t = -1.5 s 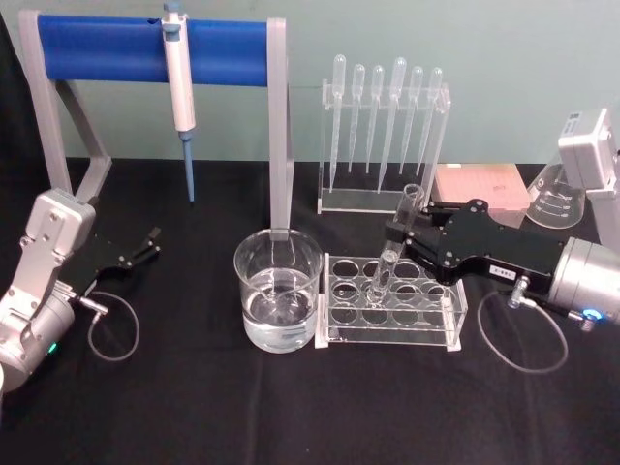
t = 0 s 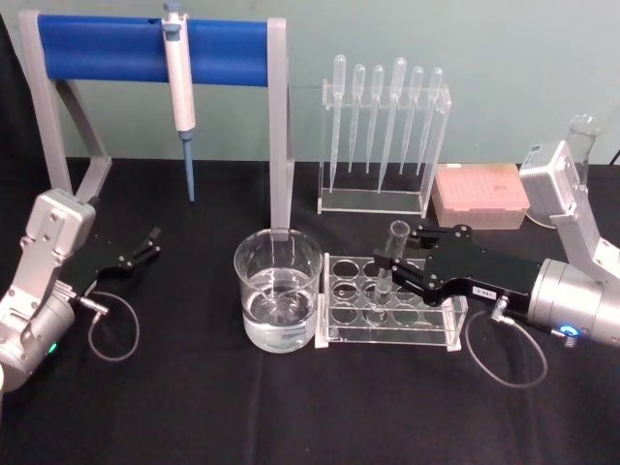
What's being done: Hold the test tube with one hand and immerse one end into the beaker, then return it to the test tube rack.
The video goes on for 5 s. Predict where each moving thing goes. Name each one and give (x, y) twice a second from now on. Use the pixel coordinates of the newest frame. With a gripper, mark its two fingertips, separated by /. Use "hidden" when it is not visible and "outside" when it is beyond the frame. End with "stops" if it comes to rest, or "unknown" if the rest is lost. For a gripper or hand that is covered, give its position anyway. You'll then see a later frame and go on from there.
robot's right gripper: (380, 260)/(391, 244) (372, 269)/(398, 229) (404, 180)/(449, 141) (481, 154)/(544, 140) (487, 184)/(550, 173) (484, 190)/(546, 179) stops

